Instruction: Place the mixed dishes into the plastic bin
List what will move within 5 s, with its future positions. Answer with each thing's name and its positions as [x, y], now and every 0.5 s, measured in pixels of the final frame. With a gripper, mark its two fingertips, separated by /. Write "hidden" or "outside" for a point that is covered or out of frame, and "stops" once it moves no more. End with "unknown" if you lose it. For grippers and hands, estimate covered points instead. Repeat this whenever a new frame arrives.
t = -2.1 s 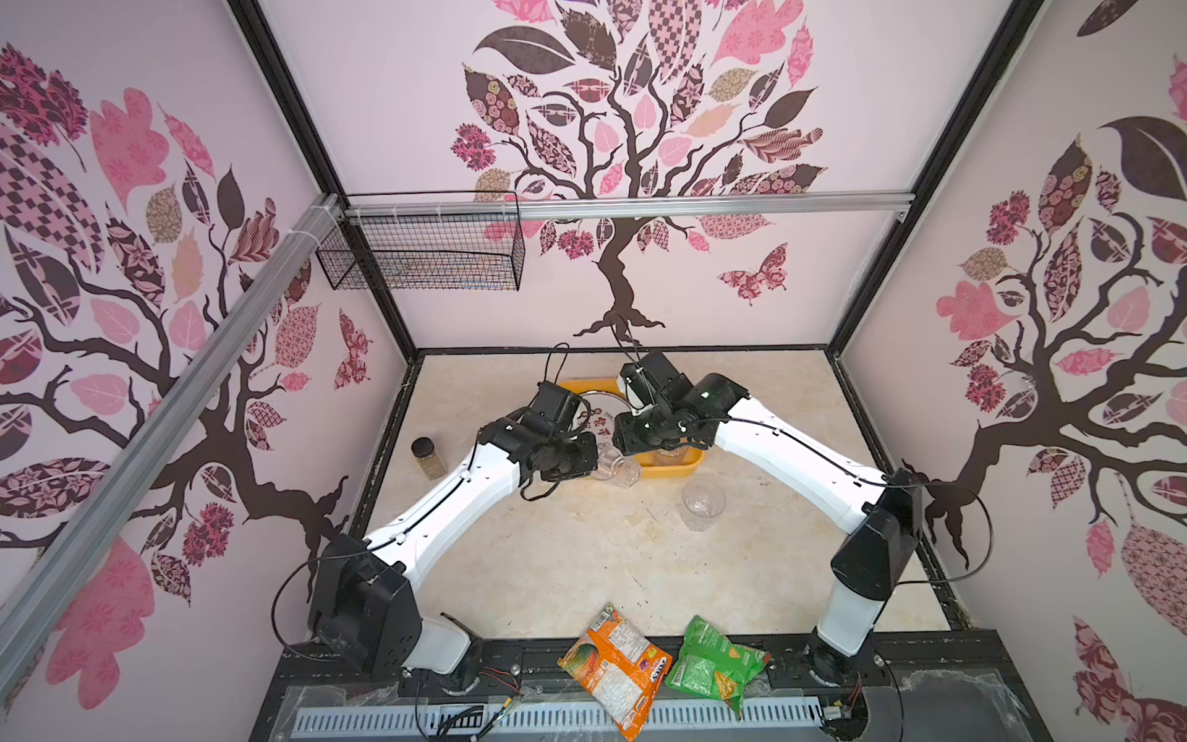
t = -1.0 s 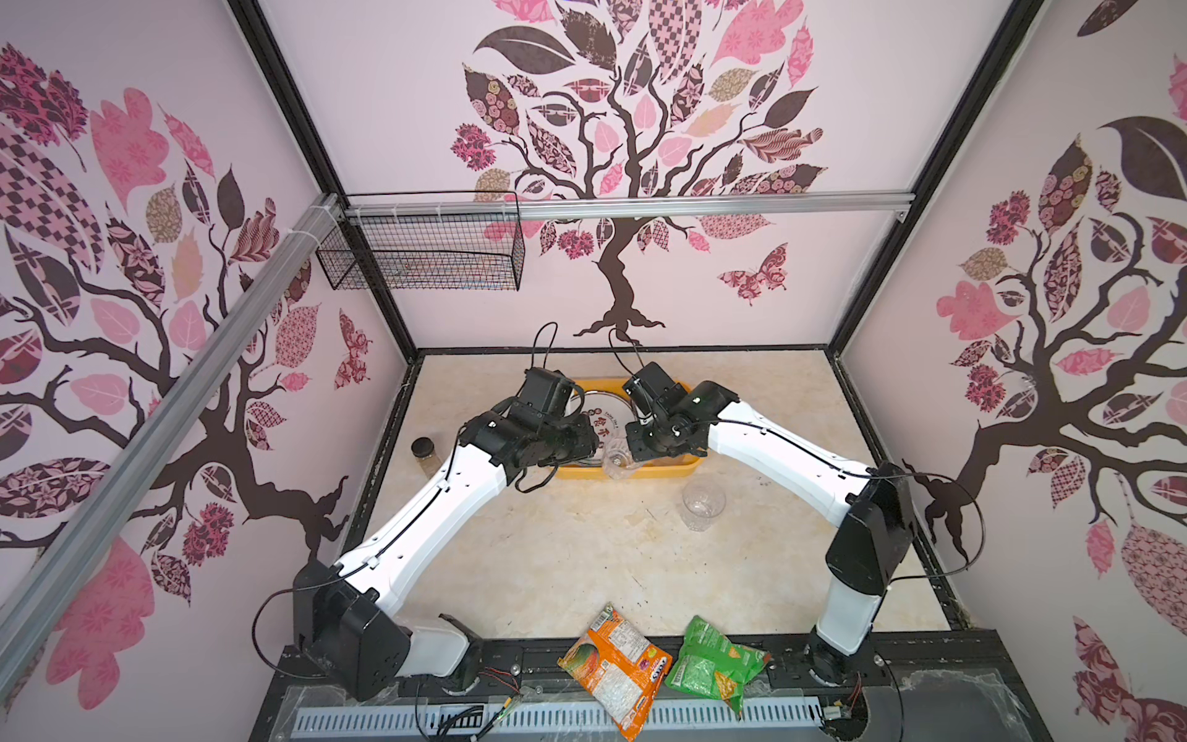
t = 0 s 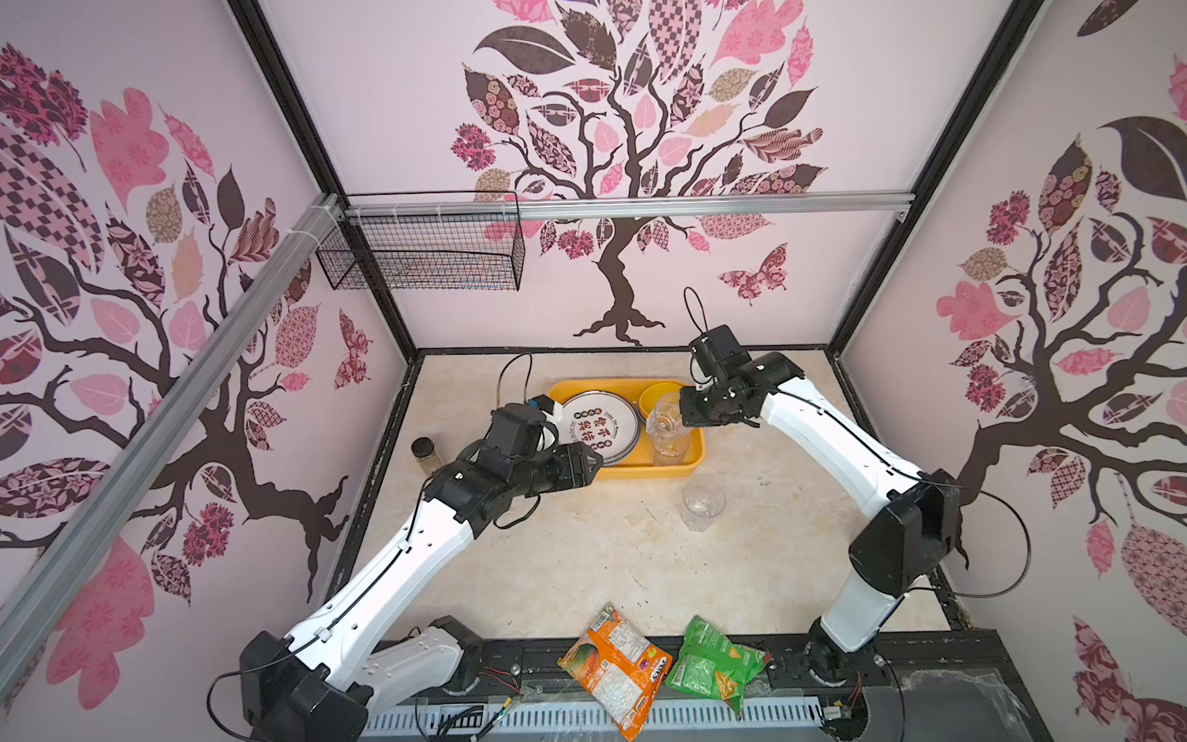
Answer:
robot's left gripper: [574, 466]/[602, 461] [574, 477]/[603, 471] [573, 478]/[602, 473] [571, 481]/[600, 475] [569, 482]/[597, 476] [574, 485]/[601, 479] [597, 499]/[622, 495] [614, 501]/[640, 501] stops
robot's right gripper: [689, 415]/[692, 415] [691, 423]/[694, 423] [694, 426]/[696, 426] [693, 432]/[696, 432] [686, 434]/[697, 434] [690, 423]/[708, 423] [712, 446]/[738, 448] [729, 486]/[754, 491] [720, 500]/[737, 505] stops

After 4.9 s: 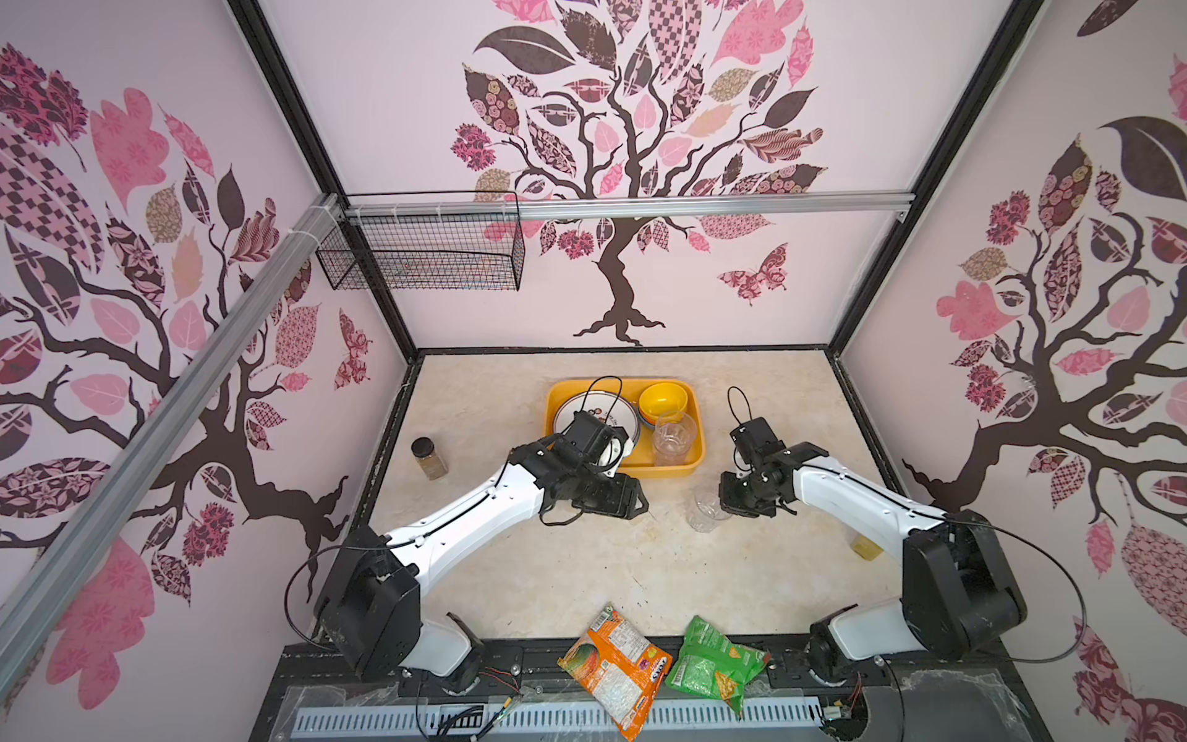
clear plastic cup: [705, 508] [707, 499] [707, 483] [703, 457] [693, 430] [683, 421] [677, 422] [677, 425] stops
robot's left gripper: [620, 504]/[646, 508] [615, 503]/[642, 506] [595, 493]/[624, 493] [572, 483]/[601, 479] [560, 478]/[590, 472] [554, 482]/[583, 474] [551, 485]/[579, 477] stops
robot's right gripper: [723, 507]/[729, 508] [729, 503]/[732, 503] [726, 488]/[729, 488] [726, 459]/[729, 459] [717, 429]/[720, 429] [703, 413]/[706, 413] [698, 414]/[701, 415] [697, 416]/[700, 416] [697, 424]/[700, 425] [689, 422]/[699, 423] [686, 413]/[704, 415]

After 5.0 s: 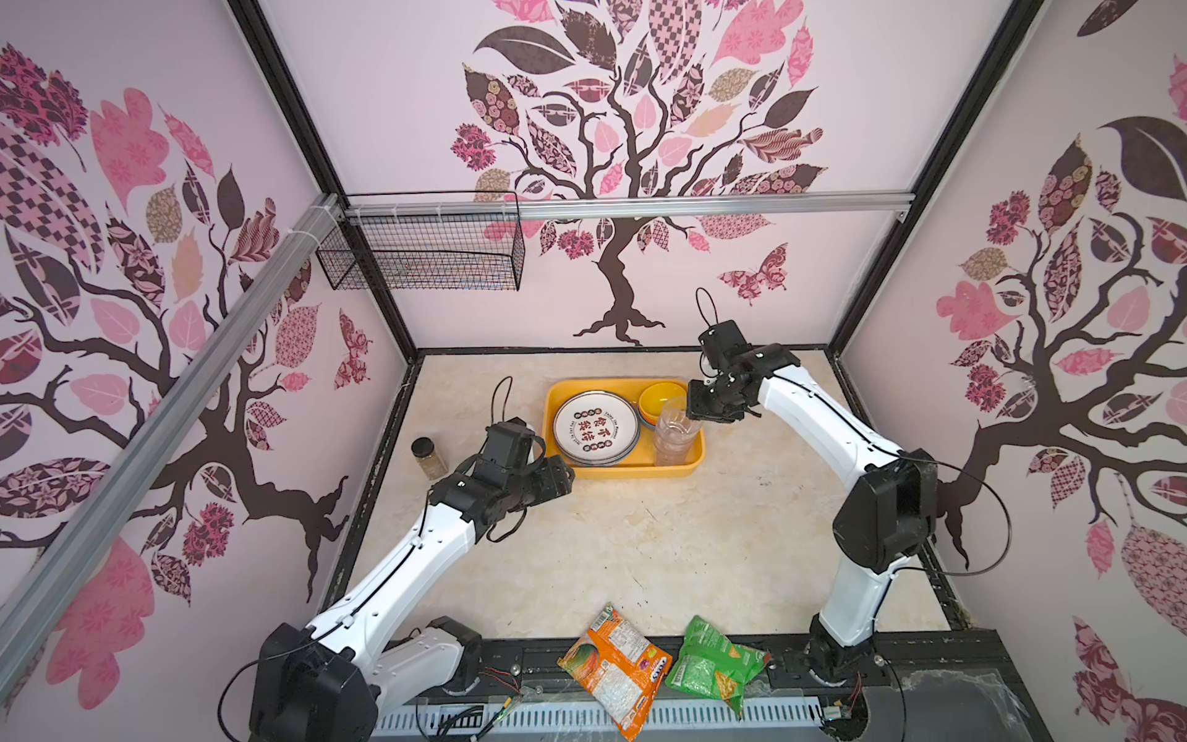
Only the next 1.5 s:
robot's left gripper: [542, 485]/[572, 474] [503, 464]/[544, 445] [448, 442]/[494, 423] [423, 462]/[466, 443]
robot's right gripper: [686, 413]/[704, 415] [701, 404]/[742, 414] [745, 440]/[790, 455] [788, 433]/[833, 455]

